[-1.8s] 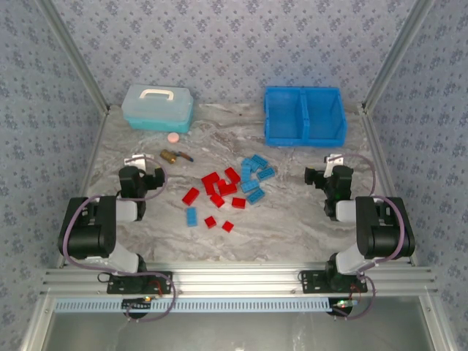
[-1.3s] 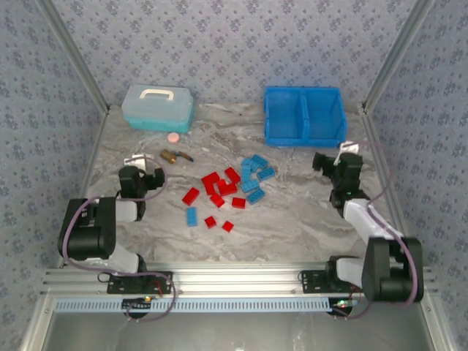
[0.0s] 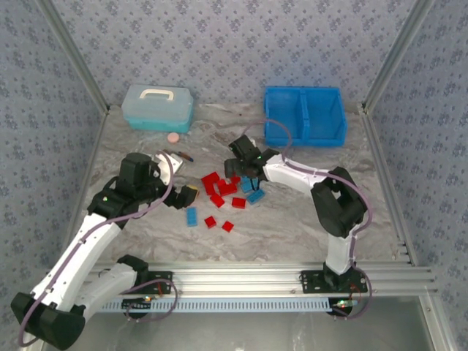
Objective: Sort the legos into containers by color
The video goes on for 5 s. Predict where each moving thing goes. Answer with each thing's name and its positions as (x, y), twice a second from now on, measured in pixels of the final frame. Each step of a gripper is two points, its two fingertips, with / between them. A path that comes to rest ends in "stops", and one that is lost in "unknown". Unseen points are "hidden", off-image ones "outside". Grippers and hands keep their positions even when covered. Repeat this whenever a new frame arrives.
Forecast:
blue lego brick: (246, 173) hidden hidden hidden hidden (284, 131) (285, 131) (286, 132) (286, 132) (286, 132) hidden
robot's right gripper: (232, 168)/(256, 167) (239, 172)/(251, 172) (243, 164)/(251, 165) (278, 119)/(286, 120) (282, 108)/(289, 109) (276, 112)/(290, 115) (275, 112)/(291, 114) (259, 159)/(282, 167) (259, 170)/(279, 179) (267, 177)/(277, 182) (277, 165)/(284, 168)

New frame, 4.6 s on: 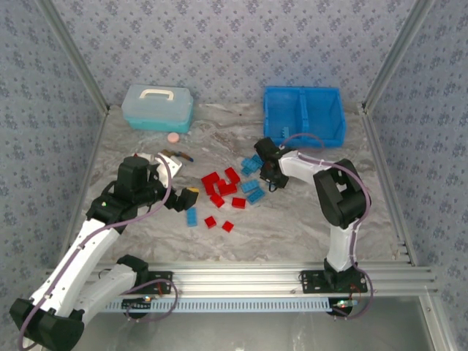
robot's left gripper: (176, 174)/(197, 191) (176, 174)/(197, 191) (176, 174)/(197, 191) (176, 175)/(197, 192) (217, 182)/(233, 199) (251, 187)/(266, 196) (249, 193)/(262, 202) (254, 198)/(261, 203) (282, 144)/(289, 149) (280, 123)/(287, 126) (278, 125)/(290, 131)
robot's right gripper: (269, 177)/(277, 181) (278, 154)/(285, 158) (283, 111)/(290, 113) (276, 124)/(289, 128) (282, 133)/(301, 139) (291, 153)/(317, 163) (295, 159)/(321, 169) (296, 158)/(321, 169) (303, 152)/(328, 164) (307, 154)/(332, 167) (307, 155)/(332, 168)

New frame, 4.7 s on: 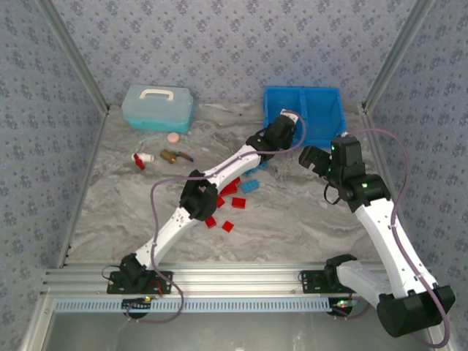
robot's left gripper: (280, 128)/(287, 131) (277, 124)/(291, 130) (263, 120)/(279, 130) (245, 170)/(258, 183) (241, 180)/(253, 192) (245, 185)/(253, 194) (253, 177)/(258, 183) (282, 113)/(290, 119) (284, 121)/(291, 125) (281, 115)/(294, 122) (262, 103)/(279, 111)

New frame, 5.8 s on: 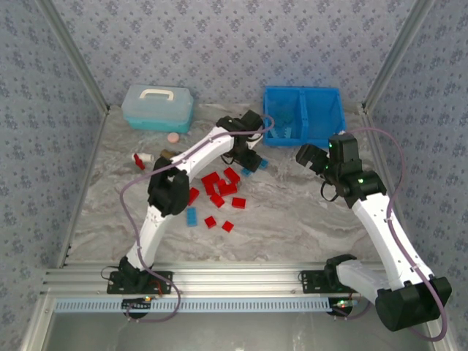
small blue lego brick: (246, 171) hidden hidden hidden hidden hidden hidden (277, 125) stops
robot's left gripper: (236, 159)/(252, 168) (237, 165)/(252, 174) (242, 171)/(249, 175) (252, 152)/(259, 156) (279, 110)/(286, 112) (286, 124)/(294, 129) (284, 118)/(298, 125) (267, 100)/(285, 108) (235, 139)/(257, 149) (236, 155)/(256, 165) (240, 162)/(257, 171)

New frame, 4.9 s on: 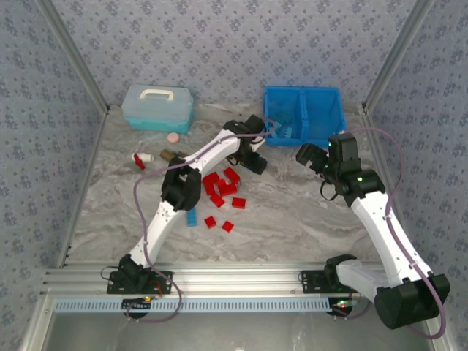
blue lego brick: (250, 165) hidden hidden hidden hidden hidden hidden hidden (290, 134) stops
robot's left gripper: (238, 161)/(257, 171) (242, 163)/(255, 170) (255, 137)/(269, 144) (276, 115)/(289, 123) (283, 114)/(294, 124) (280, 108)/(296, 122) (262, 113)/(283, 126) (249, 149)/(271, 160) (249, 156)/(270, 166) (252, 160)/(266, 168) (256, 158)/(269, 165)

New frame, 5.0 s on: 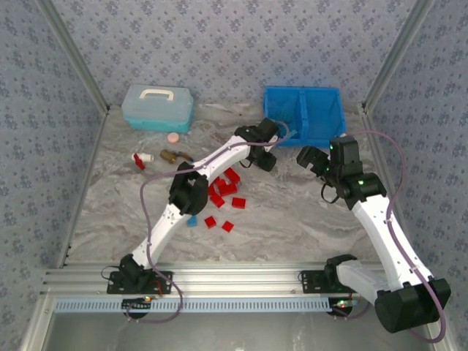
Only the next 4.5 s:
blue lego brick: (192, 216) (192, 216) (192, 216) (192, 216) (192, 216) (192, 216) (192, 216) hidden (224, 151) (271, 124)
robot's left gripper: (256, 159)/(268, 166) (278, 115)/(290, 124) (277, 117)/(288, 128) (277, 110)/(293, 124) (244, 103)/(268, 112) (181, 197)/(202, 196) (182, 222)/(200, 219) (188, 221)/(196, 219) (218, 163)/(226, 161) (263, 131)/(271, 130)

